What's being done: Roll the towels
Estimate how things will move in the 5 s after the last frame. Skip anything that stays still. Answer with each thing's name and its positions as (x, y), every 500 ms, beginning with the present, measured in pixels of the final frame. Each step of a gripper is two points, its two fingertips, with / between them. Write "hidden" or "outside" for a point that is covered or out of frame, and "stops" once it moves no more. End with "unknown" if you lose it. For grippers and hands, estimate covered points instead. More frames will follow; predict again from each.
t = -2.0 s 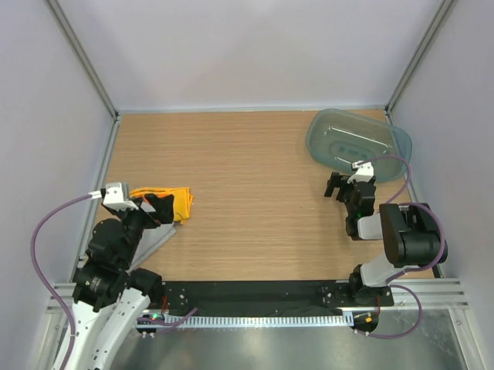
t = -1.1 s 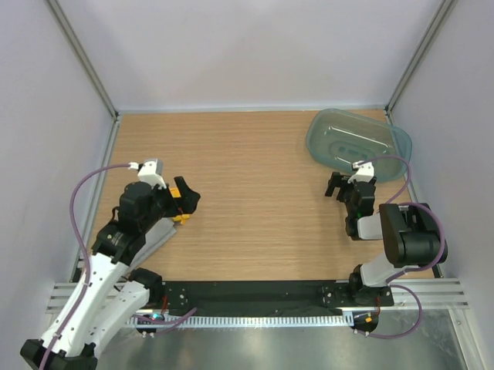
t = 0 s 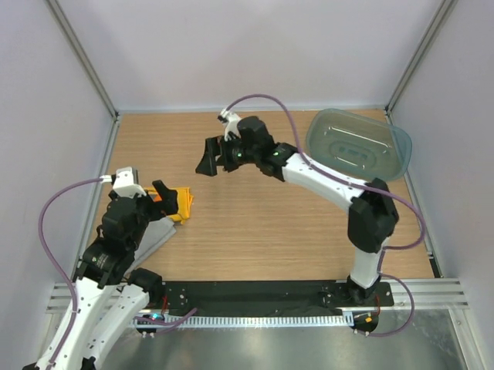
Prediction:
orange and grey giraffe towel: (161, 205) (161, 205) (161, 205) (161, 205) (161, 205) (166, 202) (216, 180) (259, 199) (263, 205) (266, 209) (266, 209)
light grey panda towel: (161, 230) (161, 230) (161, 230) (161, 230) (161, 230) (161, 230) (161, 230) (161, 230) (161, 230) (164, 225) (165, 189)
robot's left gripper: (148, 196)/(176, 190) (138, 197)/(167, 189) (137, 197)/(166, 189) (137, 197)/(165, 189) (137, 197)/(165, 189) (137, 197)/(165, 189) (137, 197)/(165, 189) (155, 211)/(181, 199) (169, 228)/(188, 217) (184, 217)/(185, 217) (165, 131)/(165, 131)
robot's right gripper: (196, 172)/(215, 165) (197, 174)/(219, 173) (180, 189)/(199, 186) (178, 191)/(193, 189) (185, 194)/(185, 194) (188, 189)/(188, 189) (225, 149)/(225, 149) (261, 209)/(282, 202) (269, 208)/(292, 202) (275, 214)/(299, 207) (280, 227)/(302, 222)

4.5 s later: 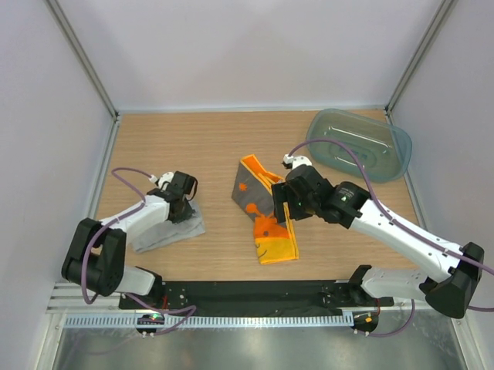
orange and grey giraffe towel: (266, 209) (266, 209) (266, 209) (266, 209) (266, 209) (266, 209) (265, 209) (265, 207) (264, 199) (283, 205) (283, 230)
light grey panda towel: (165, 224) (165, 186) (165, 148) (165, 140) stops
robot's left gripper: (184, 217)/(185, 217) (165, 131)/(165, 131) (144, 152)/(165, 142) (145, 168)/(169, 157) (156, 186)/(180, 179) (155, 185)/(179, 179) (155, 185)/(179, 179) (154, 185)/(178, 179) (153, 184)/(178, 178) (175, 185)/(199, 181) (221, 185)/(244, 184)
robot's right gripper: (275, 214)/(299, 207) (280, 227)/(302, 222) (283, 235)/(296, 233) (289, 251)/(300, 250) (284, 252)/(294, 252) (284, 252)/(296, 252) (285, 254)/(294, 254) (290, 253)/(291, 253) (274, 214)/(274, 214) (323, 199)/(323, 199) (324, 226)/(324, 226)

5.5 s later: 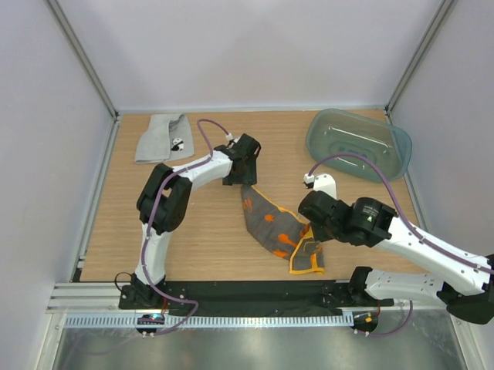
orange and grey giraffe towel: (283, 230) (281, 229) (264, 222) (247, 221) (245, 220) (247, 214) (246, 214) (245, 214) (248, 215) stops
robot's left gripper: (234, 184)/(251, 183) (242, 183)/(242, 183) (210, 177)/(210, 177) (163, 190)/(163, 190) (173, 178)/(180, 176) (157, 176)/(181, 167) (157, 204)/(180, 196) (159, 203)/(181, 195) (159, 202)/(181, 194) (166, 219)/(183, 206) (161, 215)/(179, 202)
robot's right gripper: (316, 229)/(316, 229) (314, 230)/(314, 230) (308, 223)/(308, 223) (316, 212)/(316, 212) (313, 188)/(313, 188) (296, 161)/(322, 162) (302, 224)/(325, 227) (305, 239)/(306, 240) (301, 239)/(328, 245) (282, 198)/(307, 202) (237, 189)/(257, 190)

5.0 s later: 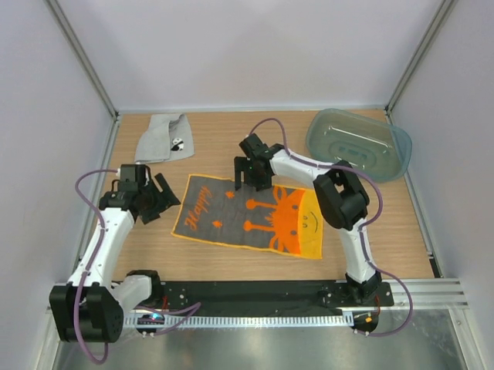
orange and grey giraffe towel: (249, 216) (244, 204) (244, 204) (244, 204) (244, 204) (244, 204) (244, 204) (244, 204) (245, 205) (246, 206) (250, 207)
robot's left gripper: (161, 215)/(179, 202) (160, 217)/(177, 204) (164, 232)/(178, 219) (167, 237)/(177, 227) (174, 230)/(174, 230) (174, 229)/(174, 229) (176, 226)/(176, 226) (177, 226)/(177, 226) (178, 226)/(178, 226) (177, 223)/(177, 223) (176, 219)/(176, 219)
robot's right gripper: (237, 189)/(257, 190) (230, 179)/(249, 178) (267, 173)/(291, 172) (294, 192)/(319, 192) (302, 205)/(326, 208) (311, 216)/(337, 225) (311, 217)/(333, 228) (306, 227)/(319, 235) (310, 230)/(311, 230) (316, 230)/(316, 230) (318, 223)/(318, 223)

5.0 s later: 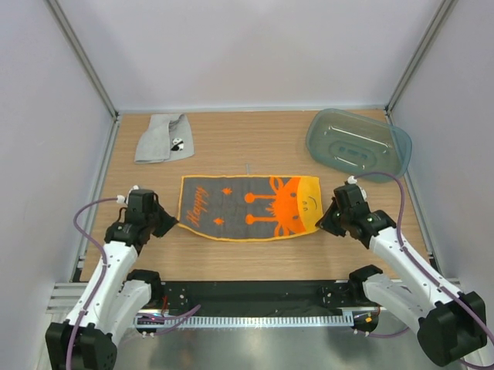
orange and grey giraffe towel: (250, 207) (249, 197) (249, 194) (249, 191) stops
robot's left gripper: (176, 221)/(176, 221) (174, 196)/(174, 196) (179, 183)/(179, 183) (178, 175)/(178, 175) (179, 168)/(179, 168) (167, 164)/(179, 155) (185, 194)/(186, 194) (187, 194)/(188, 194) (187, 189)/(188, 188) (188, 195)/(189, 194) (188, 196)/(188, 195)
robot's right gripper: (318, 225)/(318, 225) (315, 198)/(315, 198) (317, 184)/(317, 184) (313, 180)/(313, 180) (311, 179)/(314, 180) (307, 164)/(327, 173) (238, 205)/(239, 205) (222, 207)/(222, 207) (240, 196)/(240, 196) (253, 201)/(253, 201) (254, 202)/(254, 202)

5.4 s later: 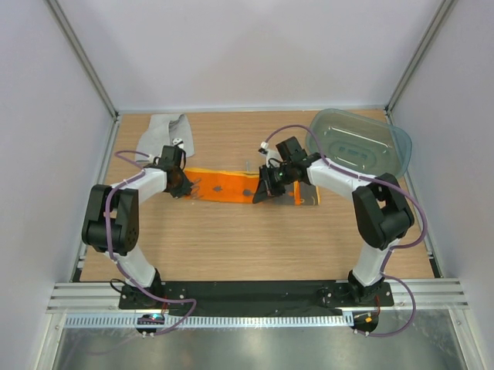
robot's left gripper: (188, 193)/(189, 193) (188, 193)/(188, 193) (188, 193)/(188, 193) (188, 193)/(188, 193) (182, 192)/(182, 192) (178, 191)/(178, 191) (178, 191)/(178, 191) (178, 191)/(178, 191) (178, 192)/(178, 192) (178, 192)/(178, 192) (172, 196)/(184, 189)
robot's right gripper: (254, 202)/(254, 202) (244, 200)/(244, 200) (221, 199)/(221, 199) (229, 200)/(229, 200) (251, 209)/(252, 210) (261, 208)/(261, 208) (252, 197)/(252, 197) (273, 201)/(273, 201) (295, 204)/(295, 204) (318, 204)/(323, 206) (309, 194)/(324, 203)

